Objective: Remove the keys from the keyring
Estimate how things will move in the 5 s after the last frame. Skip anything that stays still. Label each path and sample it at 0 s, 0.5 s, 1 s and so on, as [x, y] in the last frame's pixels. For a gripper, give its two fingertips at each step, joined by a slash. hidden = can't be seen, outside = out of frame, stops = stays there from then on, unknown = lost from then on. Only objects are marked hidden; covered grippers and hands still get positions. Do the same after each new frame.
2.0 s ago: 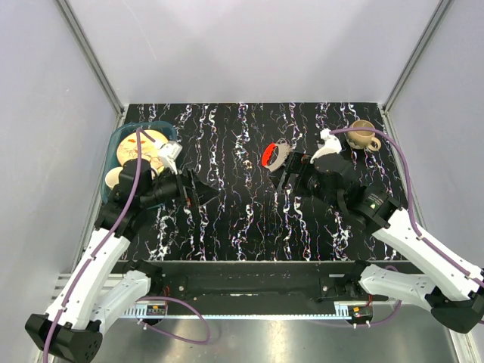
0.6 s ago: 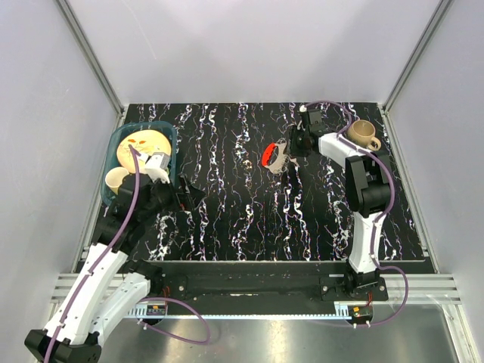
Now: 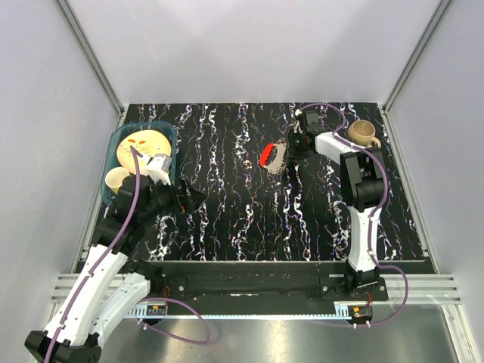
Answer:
metal keyring holder with red handle: [275, 157] [272, 166] [253, 175] [244, 181] [240, 185] [235, 187] [233, 188] [230, 191] [226, 190] [222, 189] [232, 187]
robot's left gripper: [186, 193]/[206, 195] [189, 193]/[209, 197] [205, 193]/[222, 194] [216, 181]/[229, 184] [232, 187]/[238, 189] [232, 181]/[232, 181] [227, 182]/[227, 182] [227, 184]/[227, 184] [223, 187]/[223, 187] [219, 182]/[219, 182] [223, 193]/[223, 193]
robot's right gripper: [285, 158]/[290, 158] [283, 167]/[283, 167] [269, 175]/[269, 175] [256, 189]/[256, 189] [255, 194]/[255, 194] [259, 198]/[269, 183] [248, 199]/[260, 181] [236, 191]/[247, 174] [235, 188]/[240, 181] [241, 184]/[241, 184] [250, 191]/[250, 191]

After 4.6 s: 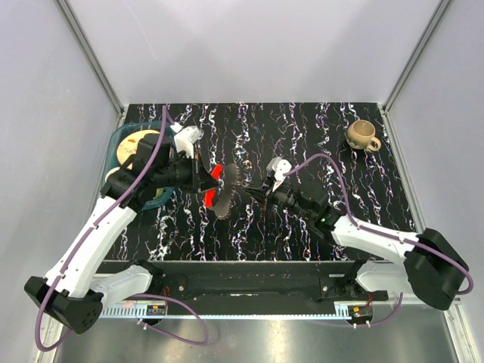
metal keyring holder with red handle: [222, 190] [237, 187] [250, 191] [259, 207] [259, 220] [259, 228] stops
robot's left gripper: [218, 183]/[218, 183] [221, 193]/[223, 194] [202, 193]/[215, 198] [233, 201]/[237, 210] [249, 210]/[251, 220] [253, 215]/[254, 227] [255, 213]/[256, 226] [258, 221]/[257, 230] stops
robot's right gripper: [244, 185]/[244, 185] [253, 191]/[253, 191] [258, 190]/[258, 190] [257, 202]/[257, 202] [261, 210]/[261, 210] [264, 221]/[264, 221] [264, 224]/[264, 224] [264, 223]/[264, 223] [263, 220]/[263, 220] stops

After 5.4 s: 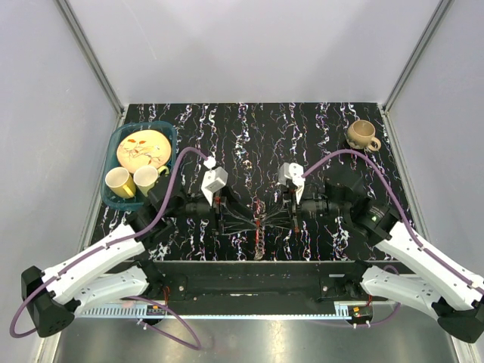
metal keyring holder with red handle: [259, 228] [253, 222] [251, 217] [251, 216] [248, 218] [247, 216] [244, 216] [244, 216] [241, 214] [242, 214] [243, 220]
robot's left gripper: [259, 219]/[258, 226] [250, 219]/[249, 229] [248, 214]/[247, 227] [249, 210]/[249, 224] [247, 205]/[247, 217] [241, 208]/[241, 219] [235, 208]/[236, 223] [240, 207]/[241, 221] [243, 207]/[243, 219] [236, 209]/[237, 222] [242, 210]/[243, 223]
robot's right gripper: [260, 220]/[260, 220] [255, 209]/[255, 209] [253, 207]/[253, 207] [251, 207]/[251, 207] [249, 206]/[249, 206] [249, 206]/[249, 206] [246, 205]/[246, 205] stops

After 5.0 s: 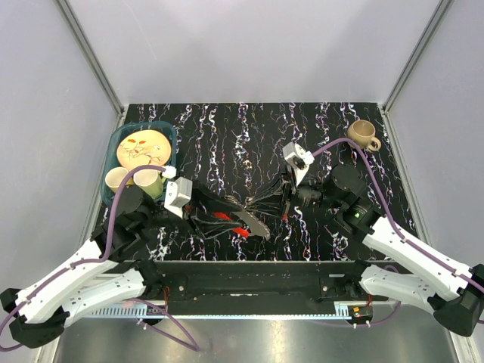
robot's left gripper: [242, 209]/[243, 223] [243, 203]/[245, 215] [245, 205]/[246, 210] [243, 208]/[244, 211] [242, 211]/[243, 219] [242, 212]/[243, 219] [243, 212]/[244, 219] [243, 209]/[244, 214] [243, 209]/[243, 209] stops
robot's right gripper: [244, 204]/[244, 204] [244, 204]/[244, 204] [243, 205]/[243, 205] [244, 206]/[244, 206] [244, 211]/[244, 211] [244, 211]/[244, 211] [244, 210]/[244, 210] [244, 211]/[244, 211] [245, 211]/[245, 210] [246, 210]/[246, 210] [247, 220]/[248, 216]

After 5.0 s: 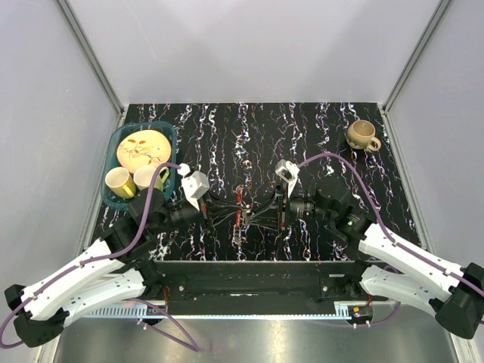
robot's right gripper: [247, 220]/[248, 216] [246, 215]/[246, 215] [244, 210]/[244, 210] [239, 206]/[239, 206] [242, 203]/[242, 203] [244, 202]/[244, 202] stops

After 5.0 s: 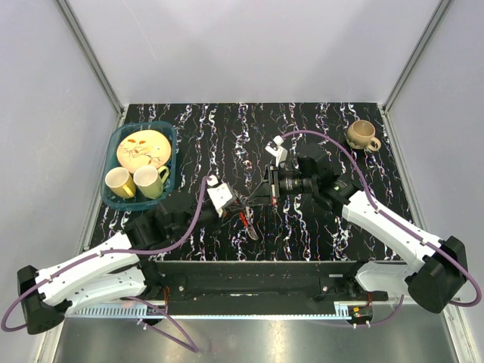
metal keyring holder with red handle: [245, 216] [245, 215] [245, 215] [245, 215] [243, 216] [243, 218] [244, 219] [245, 220] [246, 222] [251, 225] [253, 228]
robot's left gripper: [244, 209]/[244, 209] [245, 208]/[245, 208] [245, 208]/[245, 208] [243, 210]/[243, 210] [241, 210]/[241, 210] [242, 212]/[242, 212] [248, 212]/[248, 212] [248, 215]/[248, 215] [248, 216]/[248, 216] [251, 219]/[251, 219] [253, 223]/[253, 223]
robot's right gripper: [246, 203]/[246, 203] [246, 201]/[246, 201] [248, 199]/[248, 199] [249, 200]/[249, 200] [249, 201]/[249, 201] [249, 201]/[249, 201] [251, 200]/[251, 200] [253, 201]/[253, 201] [256, 210]/[256, 210] [263, 204]/[263, 202] [269, 213]/[268, 208]

